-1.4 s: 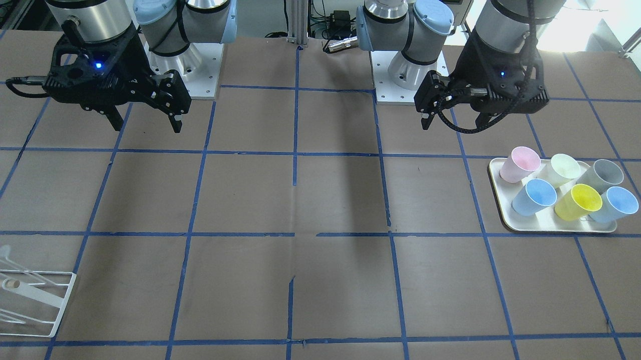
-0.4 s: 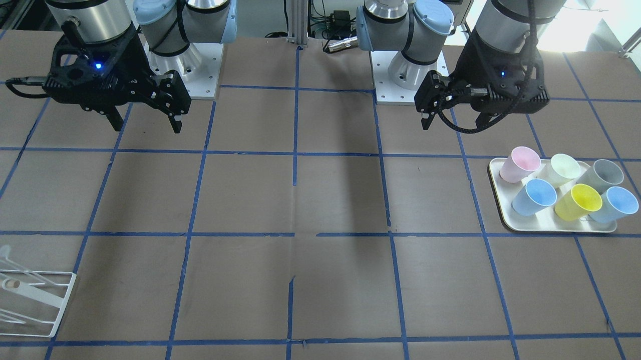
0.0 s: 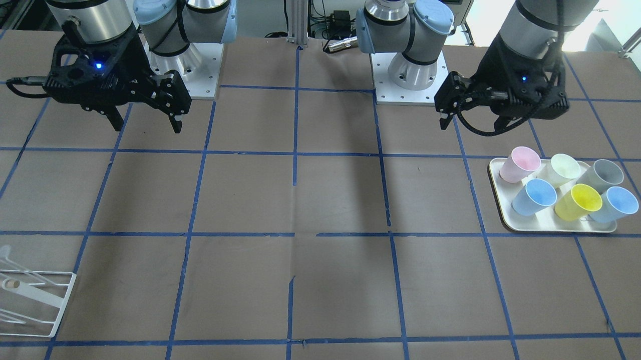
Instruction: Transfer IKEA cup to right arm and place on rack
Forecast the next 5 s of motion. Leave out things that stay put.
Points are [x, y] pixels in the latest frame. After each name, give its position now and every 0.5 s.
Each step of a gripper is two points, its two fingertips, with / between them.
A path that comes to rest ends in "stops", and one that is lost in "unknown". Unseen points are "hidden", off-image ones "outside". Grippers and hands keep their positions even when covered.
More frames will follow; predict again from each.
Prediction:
light blue cup: [534, 197] [534, 197] [534, 197] [534, 197] [534, 197] [534, 197] [534, 197] [535, 197] [538, 197] [540, 196] [517, 187]
robot's left gripper: [492, 131]/[443, 127] [546, 144]/[501, 135] [588, 182]/[548, 166] [589, 213]/[553, 193] [581, 216]/[548, 196] [570, 215]/[539, 195] [563, 212]/[534, 194] [556, 209]/[538, 197] [548, 206]/[542, 202] [552, 203]/[551, 203] [546, 201]/[545, 201]

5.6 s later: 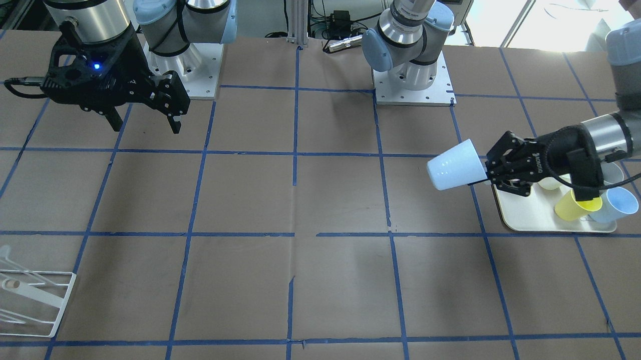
light blue cup: [457, 166] [366, 155] [267, 126] [233, 109] [207, 96] [204, 91] [202, 88] stops
robot's left gripper: [465, 181]/[465, 180] [372, 170]/[372, 169] [271, 145]/[271, 143] [236, 126]/[236, 125] [211, 113]/[211, 112] [209, 110]/[209, 108] stops
robot's right gripper: [176, 131]/[123, 129] [174, 128]/[122, 127] [138, 112]/[94, 110] [95, 103]/[69, 103] [91, 76]/[86, 81] [108, 61]/[115, 74] [119, 76]/[130, 80] [146, 87]/[157, 78] [162, 95]/[171, 84] [180, 100]/[184, 89] [195, 97]/[195, 88]

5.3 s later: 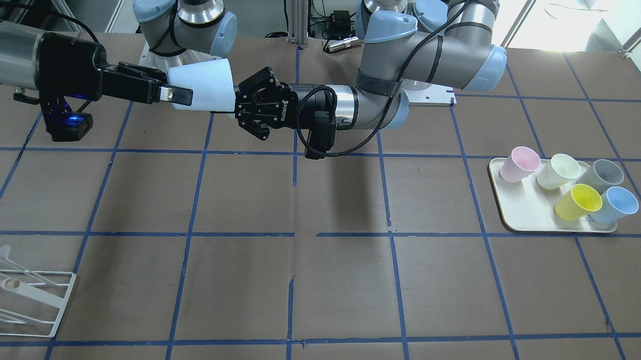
light blue cup: [201, 86] [203, 87] [204, 89] [197, 92] [188, 96] [133, 116] [77, 136] [46, 164] [27, 195] [11, 225] [7, 244]
robot's left gripper: [207, 105]/[207, 103] [208, 105]/[208, 104] [208, 112]/[208, 95] [210, 117]/[210, 88] [212, 116]/[212, 86] [218, 114]/[219, 81] [270, 135]/[270, 104] [367, 152]/[366, 126] [434, 163]/[416, 147] [469, 166]/[430, 159] [472, 140]/[423, 140]
robot's right gripper: [195, 97]/[194, 88] [197, 99]/[196, 92] [195, 98]/[195, 92] [193, 98]/[192, 93] [168, 107]/[168, 102] [120, 129]/[110, 122] [79, 145]/[55, 137] [42, 161]/[11, 153] [25, 195]/outside [10, 223]/outside [0, 244]/outside

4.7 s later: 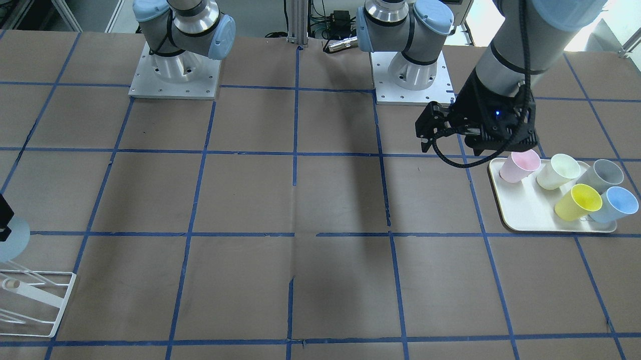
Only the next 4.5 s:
light blue cup: [6, 239] [8, 248] [11, 254] [14, 256] stops
robot's left gripper: [472, 153]/[425, 149] [472, 131]/[422, 131] [470, 127]/[420, 125] [470, 127]/[421, 125] [475, 133]/[425, 132] stops
robot's right gripper: [4, 236]/outside [2, 249]/outside [11, 255]/outside [20, 257]/outside [15, 248]/outside [19, 205]/outside [26, 138]/outside [20, 96]/outside [15, 86]/outside [93, 95]/[38, 99]

